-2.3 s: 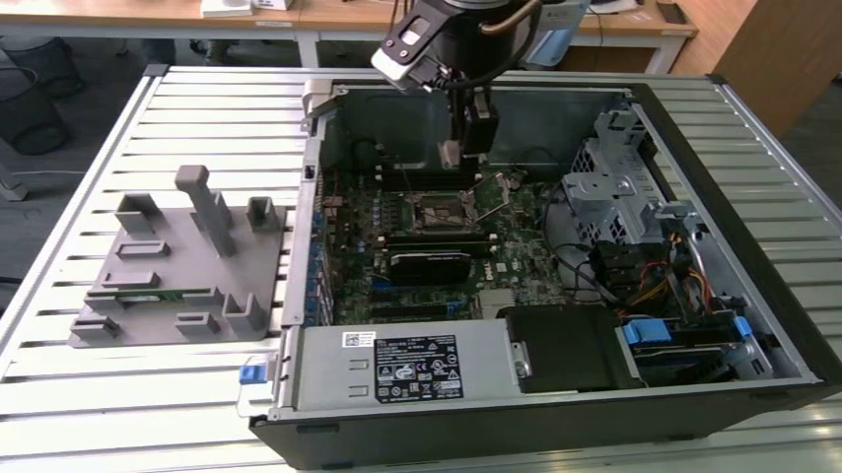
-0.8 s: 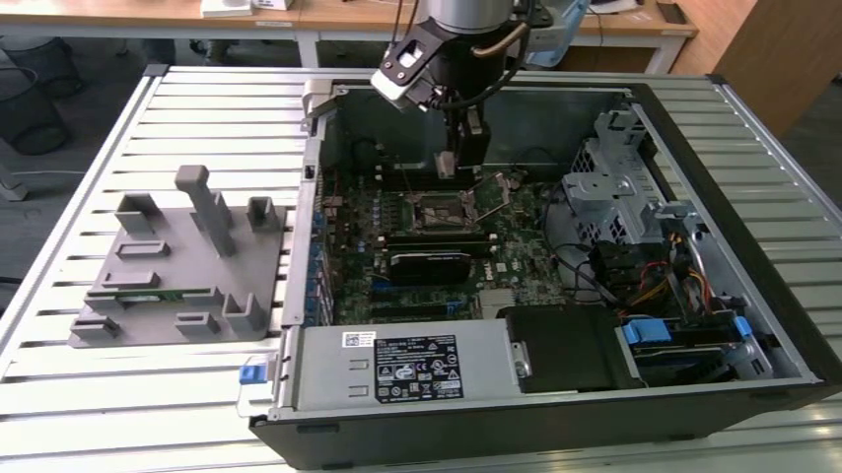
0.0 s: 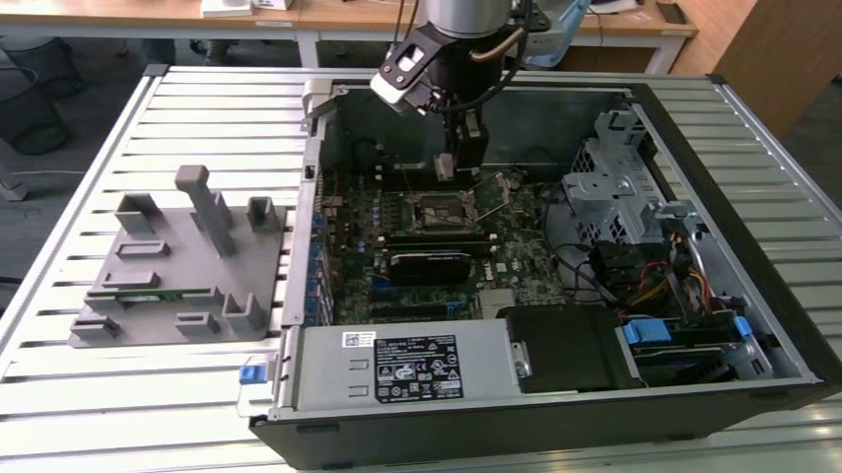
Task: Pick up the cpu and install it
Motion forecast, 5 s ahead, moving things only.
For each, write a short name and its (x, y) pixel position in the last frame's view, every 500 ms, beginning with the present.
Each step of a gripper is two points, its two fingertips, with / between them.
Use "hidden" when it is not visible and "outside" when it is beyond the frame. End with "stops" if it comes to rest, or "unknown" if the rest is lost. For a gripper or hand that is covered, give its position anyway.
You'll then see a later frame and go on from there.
square silver CPU chip: (453, 166) (452, 167) (451, 169) (450, 170) (449, 173) (449, 176) (448, 180) (448, 183) (447, 187) (446, 192) (445, 196)
gripper: (460, 184)/(454, 160) (459, 185)/(453, 160) (457, 187)/(452, 163) (457, 190)/(451, 166) (456, 192)/(450, 168) (455, 195)/(449, 172) (454, 200)/(449, 176) (453, 202)/(448, 179) (453, 206)/(448, 183) (452, 210)/(447, 187) (451, 214)/(446, 191)

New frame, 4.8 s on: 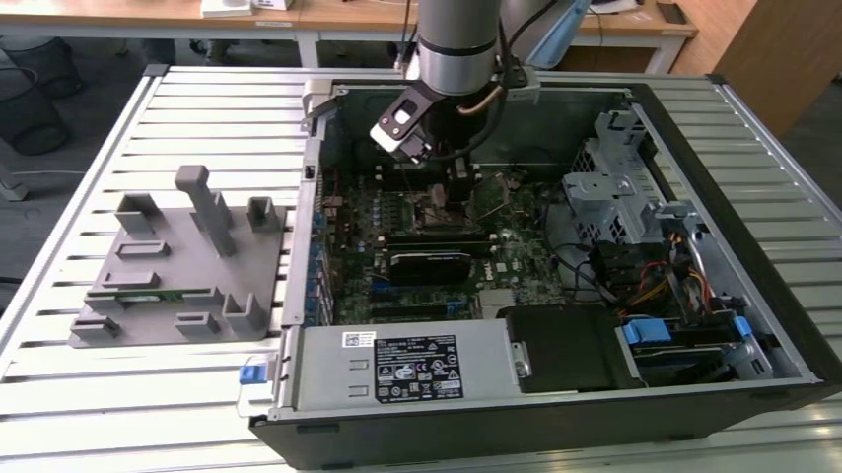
gripper: (451, 213)/(446, 189) (449, 216)/(444, 193) (448, 218)/(443, 195) (448, 220)/(443, 197) (447, 222)/(442, 199) (445, 224)/(441, 200) stops

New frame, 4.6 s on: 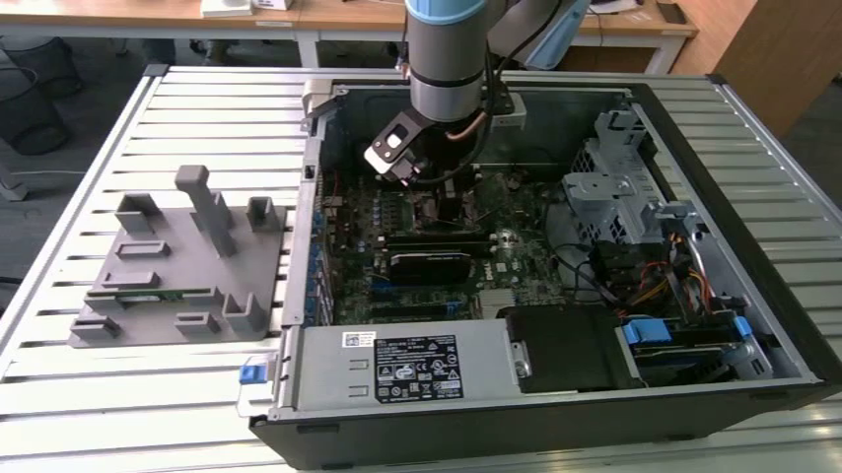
gripper: (443, 228)/(440, 205) (443, 228)/(440, 205) (443, 228)/(440, 205) (444, 229)/(440, 203) (444, 228)/(440, 201) (444, 222)/(441, 198) (444, 214)/(442, 200) (443, 206)/(443, 201) (443, 200)/(443, 199) stops

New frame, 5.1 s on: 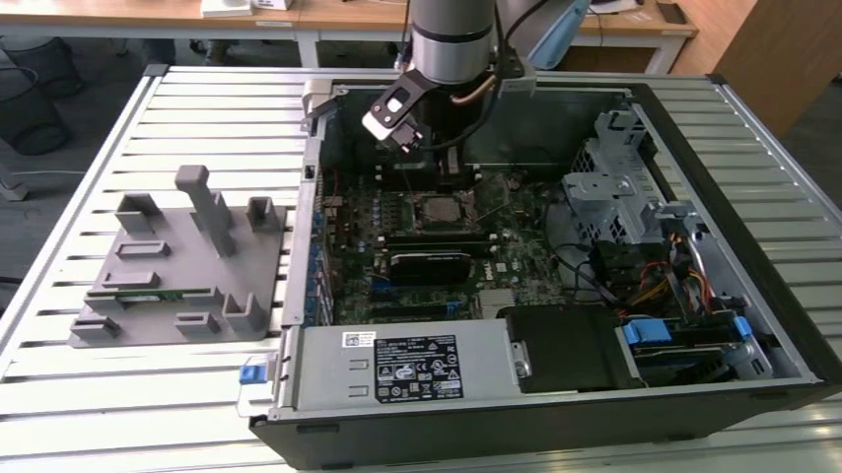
gripper: (444, 195)/(444, 195) (444, 192)/(444, 191) (445, 187)/(445, 187) (445, 180)/(445, 179) (445, 173)/(445, 173) (446, 177)/(446, 177) (449, 176)/(449, 176) (455, 175)/(455, 175) (462, 176)/(462, 176) (471, 177)/(471, 177) (478, 178)/(478, 178)

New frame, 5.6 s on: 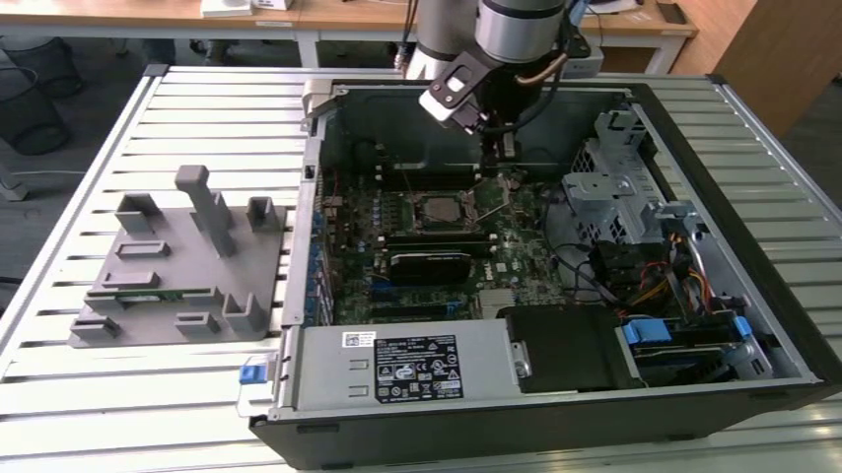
gripper: (488, 179)/(488, 178) (494, 179)/(494, 179) (499, 180)/(499, 179) (503, 180)/(502, 180) (506, 182)/(506, 182) (509, 183)/(509, 183) (512, 184)/(512, 184) (515, 186)/(515, 185) stops

